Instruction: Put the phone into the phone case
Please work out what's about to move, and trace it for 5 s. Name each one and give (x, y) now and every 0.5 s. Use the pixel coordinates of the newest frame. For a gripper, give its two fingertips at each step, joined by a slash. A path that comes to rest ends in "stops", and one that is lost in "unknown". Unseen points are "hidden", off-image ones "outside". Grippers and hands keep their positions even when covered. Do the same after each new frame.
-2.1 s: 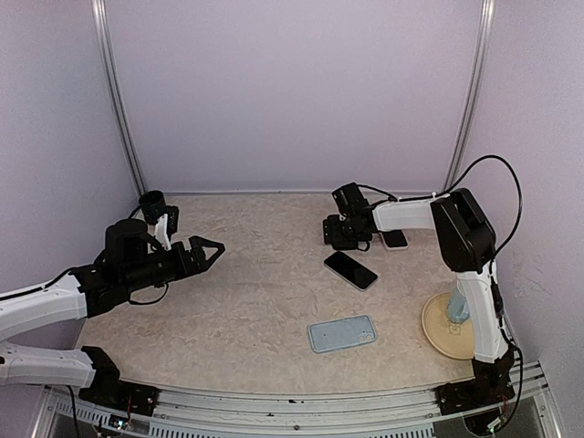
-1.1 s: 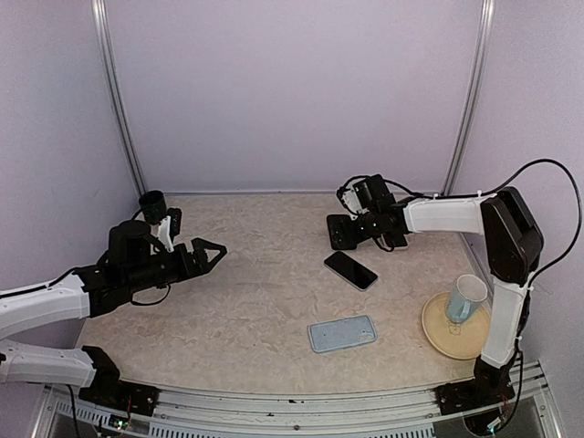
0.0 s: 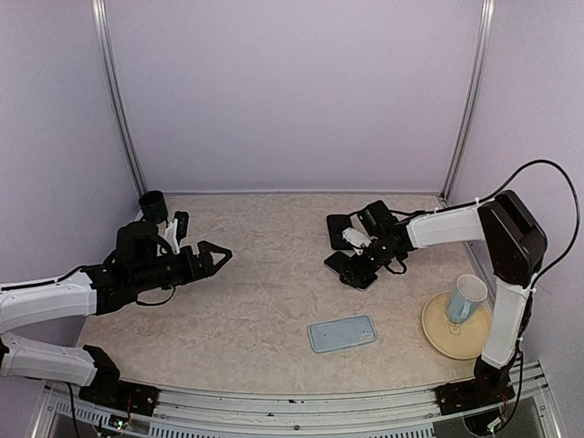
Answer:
black phone: (350, 270) (348, 271) (341, 273) (321, 277) (301, 273) (279, 277) (271, 278) (270, 278) (268, 277) (266, 277) (262, 277)
robot's left gripper: (207, 263)/(230, 253) (207, 262)/(230, 253) (208, 264)/(230, 254) (213, 265)/(236, 254) (226, 268)/(246, 258) (240, 274)/(255, 266) (247, 276)/(258, 271) (253, 279)/(260, 275) (256, 279)/(259, 277) (258, 278)/(259, 277) (253, 278)/(255, 278)
robot's right gripper: (342, 280)/(364, 262) (339, 282)/(358, 265) (337, 282)/(352, 267) (318, 291)/(330, 271) (298, 287)/(307, 264) (277, 293)/(284, 264) (270, 296)/(274, 266) (265, 294)/(268, 263) (266, 294)/(270, 263) (267, 295)/(270, 263) (272, 291)/(279, 247)

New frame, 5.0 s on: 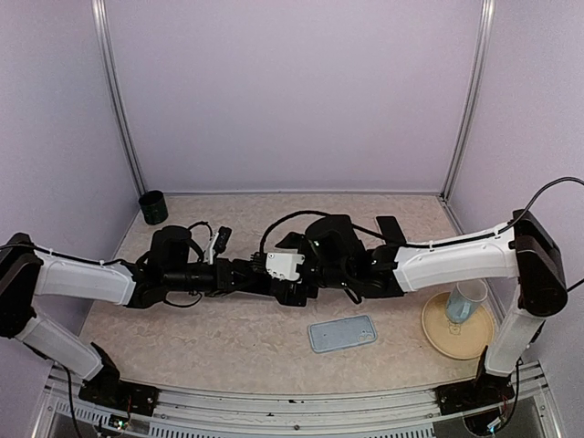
black phone: (263, 277) (251, 266) (239, 255) (236, 255) (230, 254) (223, 253) (216, 253) (230, 258) (244, 262) (262, 254) (272, 261)
light blue phone case: (342, 334) (342, 334) (342, 334) (342, 333) (330, 322) (311, 307) (292, 292) stops
robot's left gripper: (254, 279)/(255, 279) (245, 270)/(247, 269) (231, 256)/(233, 256) (228, 256)/(229, 256) (227, 255)/(228, 254) (224, 260)/(226, 259) (209, 255)/(211, 254) (215, 265)/(216, 264) (233, 271)/(235, 270) (253, 259)/(254, 258) (268, 262)/(269, 261)
robot's right gripper: (271, 291)/(278, 248) (313, 305)/(317, 266) (334, 320)/(337, 294) (341, 319)/(342, 307) (338, 316)/(338, 316) (310, 279)/(310, 279) (296, 279)/(296, 279) (291, 283)/(295, 269) (301, 265)/(321, 239) (318, 258)/(347, 245) (328, 255)/(358, 248)

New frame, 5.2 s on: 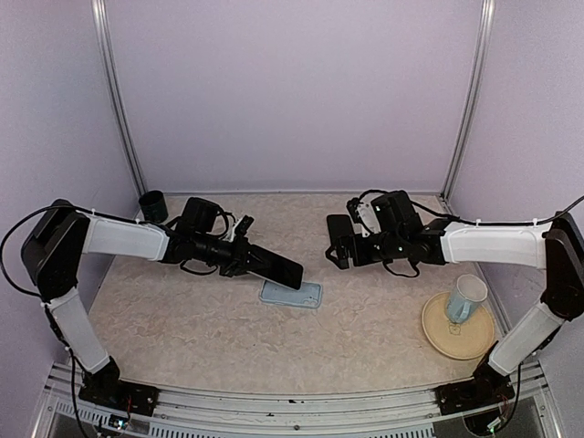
black phone: (274, 266) (268, 278) (264, 276) (266, 277) (268, 278) (273, 279) (277, 281) (281, 283) (285, 284) (288, 286) (290, 287)
robot's left gripper: (268, 267)/(269, 266) (262, 278)/(264, 277) (258, 276)/(260, 275) (261, 278)/(262, 276) (262, 279)/(264, 278) (267, 280)/(269, 279) (272, 281)/(273, 279) (276, 284)/(277, 282) (278, 286)/(280, 285) (282, 289)/(284, 287) (285, 290)/(286, 288)
robot's right gripper: (328, 253)/(358, 248) (328, 264)/(357, 261) (308, 289)/(336, 285) (303, 291)/(330, 289) (299, 293)/(325, 290) (298, 294)/(323, 292) (297, 293)/(322, 292) stops

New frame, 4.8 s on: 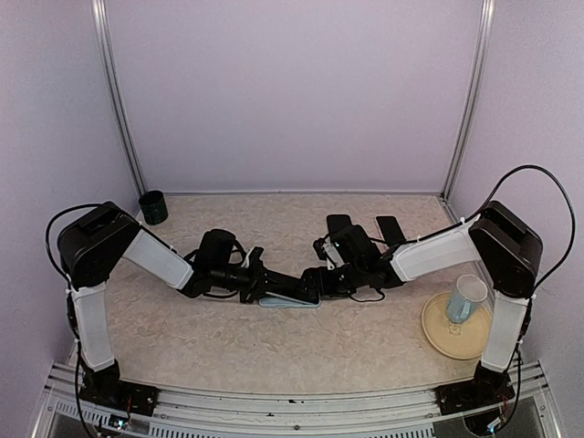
black phone: (289, 287) (290, 288) (287, 289) (286, 288) (288, 284) (291, 283) (295, 281) (297, 280) (297, 278) (295, 276) (294, 272)
light blue phone case: (289, 295) (290, 296) (287, 298) (286, 298) (287, 294) (291, 292) (295, 290) (297, 289) (297, 286) (295, 281) (294, 275)
robot's left gripper: (285, 290)/(286, 288) (284, 291)/(285, 289) (281, 291)/(282, 290) (280, 292)/(281, 290) (281, 286)/(282, 284) (284, 284)/(284, 282) (287, 282)/(287, 281) (289, 283)/(289, 281) (288, 280)/(289, 279) (289, 282)/(290, 277) (287, 276)/(289, 268)
robot's right gripper: (294, 291)/(318, 291) (294, 291)/(319, 291) (300, 286)/(323, 287) (306, 289)/(327, 292) (302, 290)/(322, 295) (297, 285)/(312, 293) (295, 281)/(306, 291) (295, 283)/(303, 291) (298, 281)/(302, 286) (297, 279)/(298, 280) (298, 274)/(299, 276)

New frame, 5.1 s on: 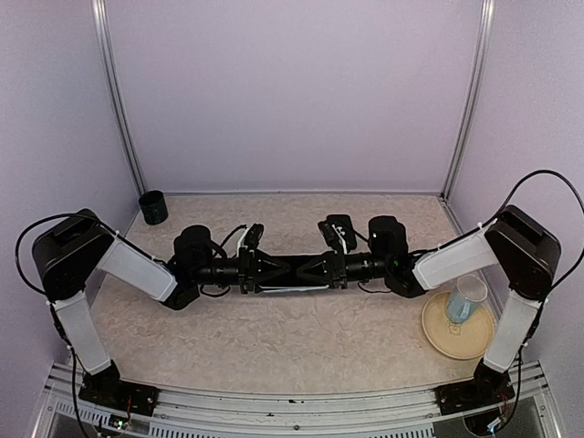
black phone: (294, 272) (297, 275) (302, 279) (306, 283) (309, 287) (309, 288) (308, 289) (307, 289) (308, 285) (314, 278) (317, 273)
light blue phone case: (294, 275) (297, 276) (302, 280) (306, 283) (309, 287) (309, 288) (308, 289) (307, 289) (308, 285) (314, 278) (317, 273)
robot's left gripper: (287, 275)/(288, 268) (274, 271)/(276, 263) (267, 267)/(271, 259) (266, 269)/(272, 261) (277, 273)/(278, 266) (281, 276)/(280, 272) (281, 278)/(280, 274) (280, 280)/(281, 278) (278, 274)/(279, 273) (273, 269)/(277, 267) (271, 272)/(276, 268)
robot's right gripper: (298, 274)/(299, 275) (302, 275)/(303, 277) (306, 278)/(307, 278) (313, 285)/(313, 285) (316, 290)/(315, 289) (316, 291)/(315, 289) (315, 290)/(315, 289) (315, 290)/(315, 289) (314, 286)/(314, 285) (317, 281)/(318, 280) (325, 272)/(325, 271)

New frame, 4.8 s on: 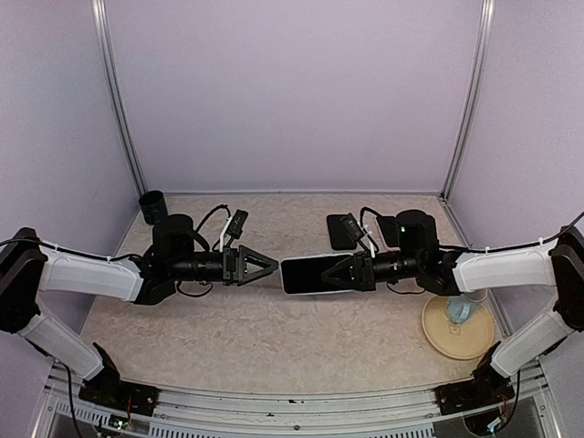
robot's left gripper: (272, 269)/(277, 265) (277, 279)/(281, 276) (292, 286)/(294, 284) (293, 287)/(294, 287) (293, 287)/(294, 287) (284, 281)/(287, 280) (284, 280)/(286, 280) (284, 280)/(285, 280) (283, 279)/(284, 279) (280, 275)/(280, 275) (280, 277)/(279, 277)

